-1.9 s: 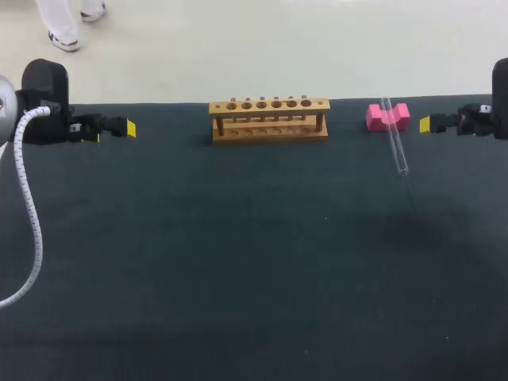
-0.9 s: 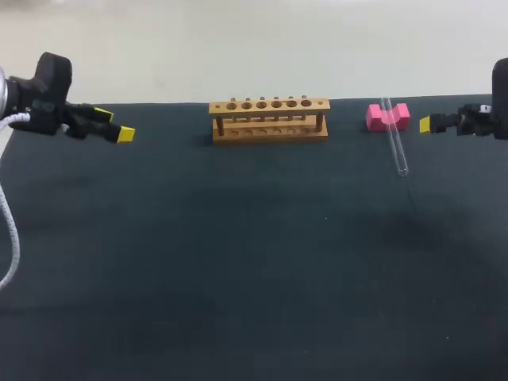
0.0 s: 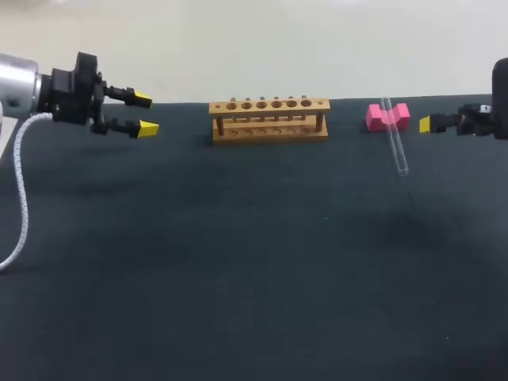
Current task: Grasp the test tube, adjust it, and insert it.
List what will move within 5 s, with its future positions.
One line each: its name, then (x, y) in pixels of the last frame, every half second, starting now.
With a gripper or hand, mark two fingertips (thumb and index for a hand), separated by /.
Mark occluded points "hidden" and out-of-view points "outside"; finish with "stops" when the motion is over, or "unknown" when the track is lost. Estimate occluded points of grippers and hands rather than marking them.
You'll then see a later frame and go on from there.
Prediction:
robot's left gripper: (150, 105)/(156, 130) (165, 104)/(166, 129) stops
robot's right gripper: (422, 129)/(457, 132) (422, 129)/(457, 132) (422, 129)/(457, 132) (422, 129)/(457, 132) (419, 124)/(455, 127) (395, 130)/(433, 129) (377, 130)/(418, 126) (375, 125)/(419, 123) (375, 126)/(420, 125) (373, 124)/(418, 125) (369, 127)/(413, 129)

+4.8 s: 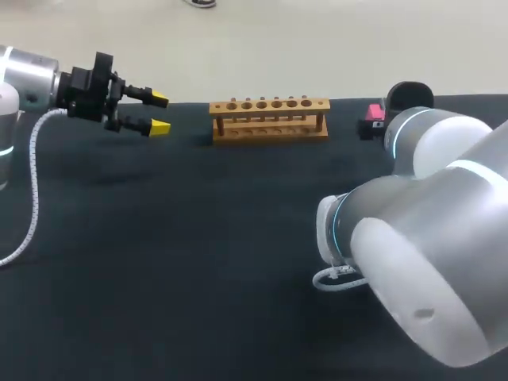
clear glass test tube: (395, 137) (395, 137) (395, 137) (395, 137) (395, 137) (395, 137) (394, 137) (393, 137) (392, 134) (391, 130) (386, 126)
robot's right gripper: (368, 126)/(412, 128) (375, 130)/(419, 132) (378, 134)/(420, 135) (377, 134)/(418, 134) (375, 134)/(414, 133) (382, 135)/(402, 134) (383, 135)/(399, 135) (385, 135)/(395, 135) (387, 129)/(397, 130) (381, 125)/(391, 125) (382, 121)/(393, 122)

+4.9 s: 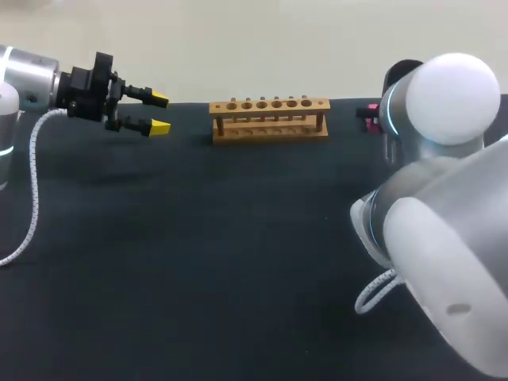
clear glass test tube: (389, 126) (376, 124) (364, 122) (330, 121) (304, 121) (295, 125) (288, 124) (285, 120) (282, 121) (280, 128) (280, 134)
robot's right gripper: (382, 121)/(393, 122) (382, 121)/(393, 122) (362, 116)/(373, 117) (328, 114)/(339, 115) (300, 115)/(311, 117) (287, 121)/(298, 122) (281, 121)/(291, 122) (279, 118)/(289, 120) (275, 119)/(285, 121) (275, 125)/(284, 126) (274, 130)/(284, 131)

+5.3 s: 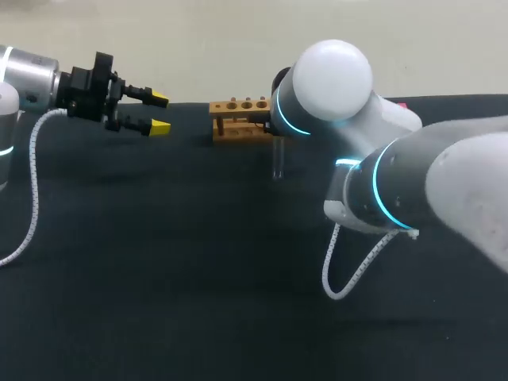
clear glass test tube: (279, 137) (281, 133) (283, 129) (285, 125) (291, 123) (298, 123) stops
robot's right gripper: (273, 131)/(283, 132) (272, 132)/(282, 133) (273, 128)/(283, 129) (281, 119)/(291, 121) (286, 111)/(297, 113) (299, 107)/(310, 109) stops

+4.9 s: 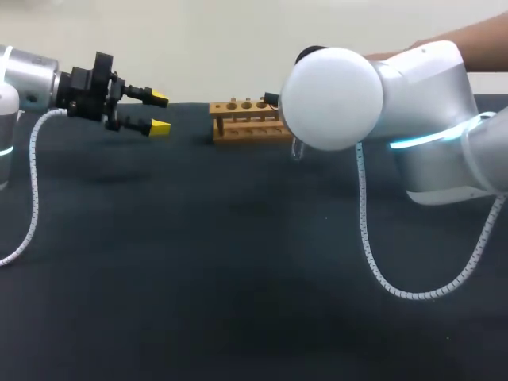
clear glass test tube: (302, 121) (295, 123) (288, 126) (281, 130) (283, 128) (283, 128) (283, 130) (283, 133) (283, 137) stops
robot's right gripper: (299, 109)/(310, 111) (298, 108)/(309, 110) (287, 112)/(298, 113) (278, 118)/(289, 119) (279, 118)/(289, 118) (278, 121)/(288, 121) (279, 123)/(289, 124) (278, 127)/(288, 127) stops

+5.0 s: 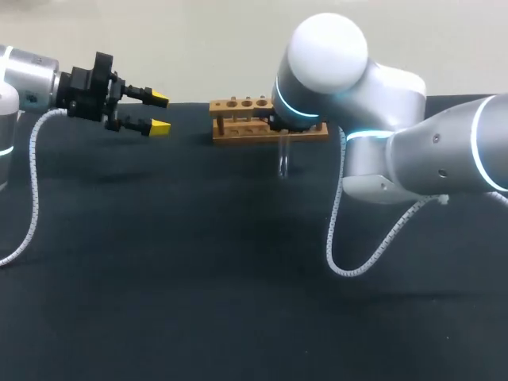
clear glass test tube: (285, 138) (284, 130) (287, 125) (287, 122) (291, 121) (291, 120) (292, 117) (289, 120) (284, 124) stops
human hand: outside outside outside outside (316, 81)/(302, 71) (305, 86)/(295, 78) (305, 84)/(295, 76) outside outside outside outside
robot's right gripper: (280, 130)/(289, 131) (281, 122)/(291, 124) (286, 111)/(297, 113) (287, 109)/(298, 111) (289, 108)/(300, 110) (289, 108)/(300, 111) (289, 108)/(300, 110) (290, 109)/(300, 111) (278, 116)/(289, 117) (275, 119)/(285, 119) (275, 121)/(285, 122)

